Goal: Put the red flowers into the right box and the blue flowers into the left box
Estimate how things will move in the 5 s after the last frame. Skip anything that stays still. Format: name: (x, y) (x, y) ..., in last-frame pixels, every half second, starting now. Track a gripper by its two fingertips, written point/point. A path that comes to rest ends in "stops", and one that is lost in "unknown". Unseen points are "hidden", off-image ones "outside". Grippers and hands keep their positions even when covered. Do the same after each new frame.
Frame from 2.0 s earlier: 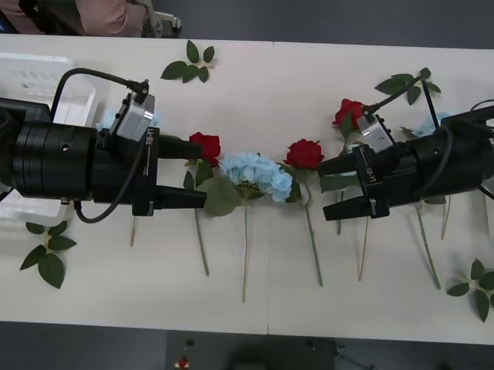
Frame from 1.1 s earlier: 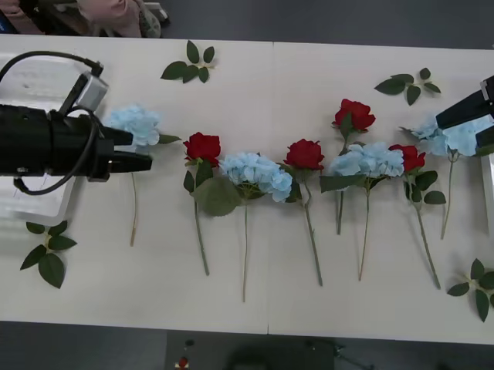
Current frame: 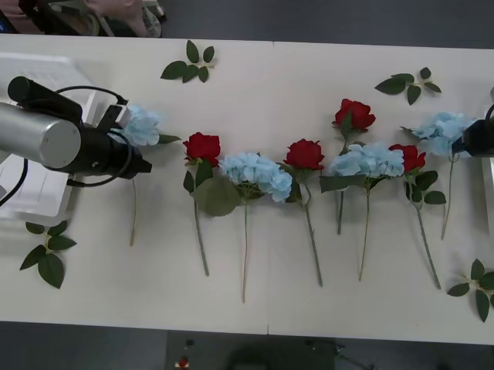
blue hydrangea: (136, 158) (139, 159) (139, 158) (103, 132) (42, 91) (5, 112) (19, 135) stops
blue hydrangea: (446, 158) (446, 158) (442, 159) (440, 157) (441, 154) (439, 154) (438, 154) (438, 156) (436, 155) (448, 94) (418, 79)
robot's left gripper: (148, 167)/(118, 160) (153, 177)/(124, 169) (134, 172)/(133, 172) (133, 164)/(132, 164) (15, 125)/(15, 125) outside outside (58, 123)/(27, 103) (115, 127)/(89, 109) (151, 165)/(127, 147) (198, 187)/(171, 163)
robot's right gripper: (458, 149)/outside (455, 160)/outside (453, 178)/outside (434, 171)/(477, 171) (454, 147)/outside (432, 155)/(471, 148) (429, 160)/(467, 155) (438, 171)/(469, 165) (445, 166)/(445, 166) (450, 119)/(451, 119) (408, 107)/(408, 106)

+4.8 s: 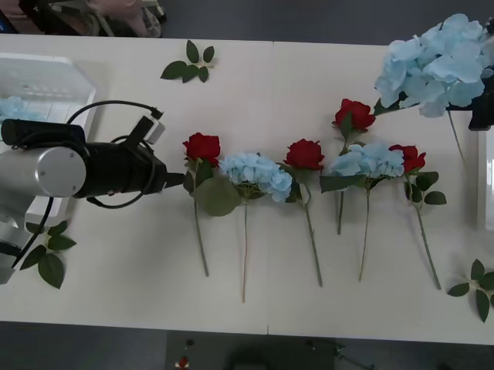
blue hydrangea: (436, 79) (391, 79) (316, 83) (275, 74) (252, 71) (248, 70) (231, 67) (138, 56) (19, 66) (13, 102) (35, 133)
robot's left gripper: (182, 176)/(155, 154) (227, 168)/(203, 155) (207, 149)/(194, 124) (263, 162)/(244, 128) (296, 153)/(283, 132) (289, 142)/(289, 142) (287, 139)/(287, 139) (186, 131)/(186, 131) outside outside outside
robot's right gripper: (435, 101)/(435, 101) (373, 109)/(373, 109) (306, 110)/(306, 110) (263, 96)/(263, 96) (245, 98)/(245, 98) (245, 99)/(245, 98) (246, 107)/(257, 87) (282, 138)/(289, 113) (363, 158)/(394, 156) (407, 166)/(453, 161) (414, 188)/(456, 178)

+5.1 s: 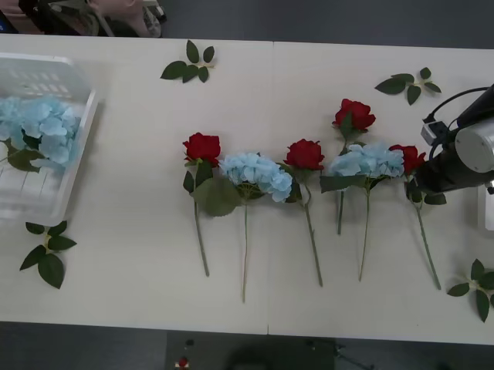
red rose: (418, 200) (421, 200) (428, 198) (442, 157) hidden hidden hidden hidden hidden hidden hidden
red rose: (200, 187) (200, 187) (200, 187) (200, 187) (198, 190) (184, 174) (197, 124) (214, 134) (211, 158) (199, 162) (200, 163)
blue hydrangea: (245, 205) (245, 205) (245, 205) (245, 205) (241, 201) (225, 189) (243, 151) (249, 151) (243, 176) (239, 193) (239, 193)
robot's left gripper: outside (39, 96)/(22, 86) (168, 154)/(144, 146) (211, 188)/(185, 175) (204, 188)/(196, 185) (187, 174)/(187, 174) (205, 109)/(205, 109) (215, 107)/(207, 105) (212, 122)/(178, 109) (171, 154)/(138, 144) (209, 160)/(175, 150)
robot's right gripper: (413, 189)/(454, 178) (408, 205)/(442, 190) (426, 196)/(432, 194) (430, 165)/(430, 165) outside outside outside (477, 133)/outside (411, 165)/(444, 168) (378, 191)/(412, 190) (354, 196)/(388, 195)

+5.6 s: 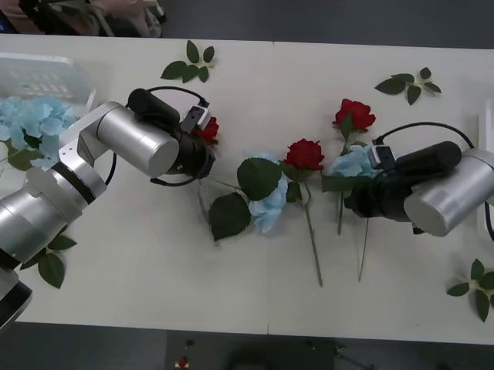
red rose: (201, 163) (211, 135) (220, 93) (260, 65) (284, 60) (296, 61) (317, 53) (326, 62) stops
blue hydrangea: (364, 190) (364, 183) (381, 129) (412, 97) (431, 104) (459, 133) (456, 167) (447, 179) stops
robot's left gripper: (205, 161)/(197, 158) (199, 151)/(198, 150) (220, 67)/(219, 67) (274, 62)/(273, 62) (278, 57)/(277, 56) (290, 44)/(289, 44) (323, 32)/(322, 32) (326, 43)/(326, 43) stops
robot's right gripper: (348, 203)/(380, 200) (363, 209)/(366, 208) (375, 155)/(375, 155) (414, 110)/(415, 110) (409, 124)/(409, 124) (469, 156)/(469, 156) (455, 178)/(464, 177) (418, 176)/(452, 172) (365, 144)/(396, 132) (327, 145)/(356, 131) (297, 155)/(325, 139)

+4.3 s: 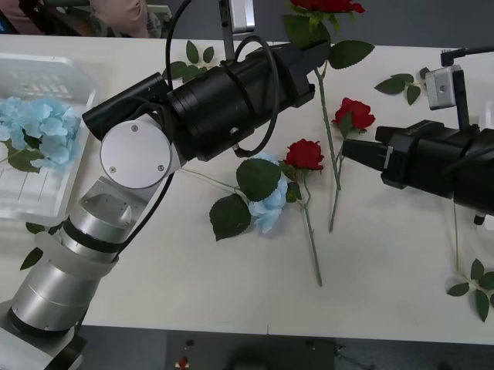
red rose: (326, 62) (326, 62) (326, 63) (326, 64) (328, 65) (345, 72) (368, 81) hidden hidden hidden hidden
robot's left gripper: (326, 43)/(326, 43) (326, 43)/(326, 43) (326, 43)/(326, 43) (326, 43)/(326, 43) (335, 42)/(318, 44) (349, 41)/(308, 45) (295, 41)/(263, 46) (203, 137)/(180, 111) (230, 181)/(223, 140) (227, 199)/(229, 159) (235, 205)/(238, 169)
robot's right gripper: (344, 143)/(374, 132) (307, 158)/(335, 142) (288, 146)/(315, 128) (272, 150)/(277, 146) (280, 144)/(280, 144) (282, 147)/(282, 147) (420, 164)/(421, 164) outside outside outside outside

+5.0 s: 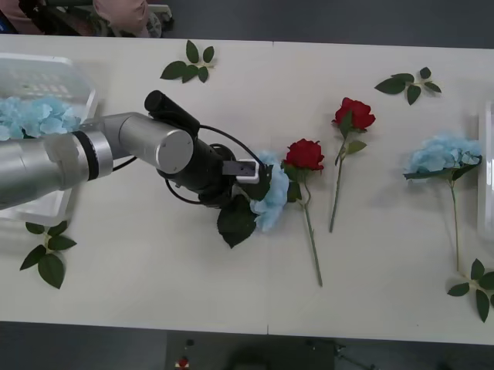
blue hydrangea: (242, 196) (250, 186) (258, 177) (135, 129) (28, 124) (19, 150) (22, 170) (22, 170) (22, 170) (22, 170) hidden
blue hydrangea: (447, 180) (446, 181) (446, 181) (443, 182) (446, 180) (452, 177) (451, 176) (438, 175) (426, 174) stops
robot's left gripper: (235, 205)/(238, 169) (233, 194)/(233, 191) (241, 188)/(241, 188) (120, 135)/(120, 135) outside outside (19, 141)/(6, 111) (157, 111)/(144, 92) (198, 131)/(179, 109) (232, 195)/(213, 150) (229, 203)/(211, 154)
robot's right gripper: outside (492, 171)/outside (438, 173)/(479, 167) (422, 187)/(462, 178) (432, 186)/(472, 181) (443, 187)/(469, 186) (451, 189)/(452, 189) (407, 184)/(407, 184) (396, 185)/(413, 187) (434, 185)/(469, 195) (426, 194)/(464, 201)

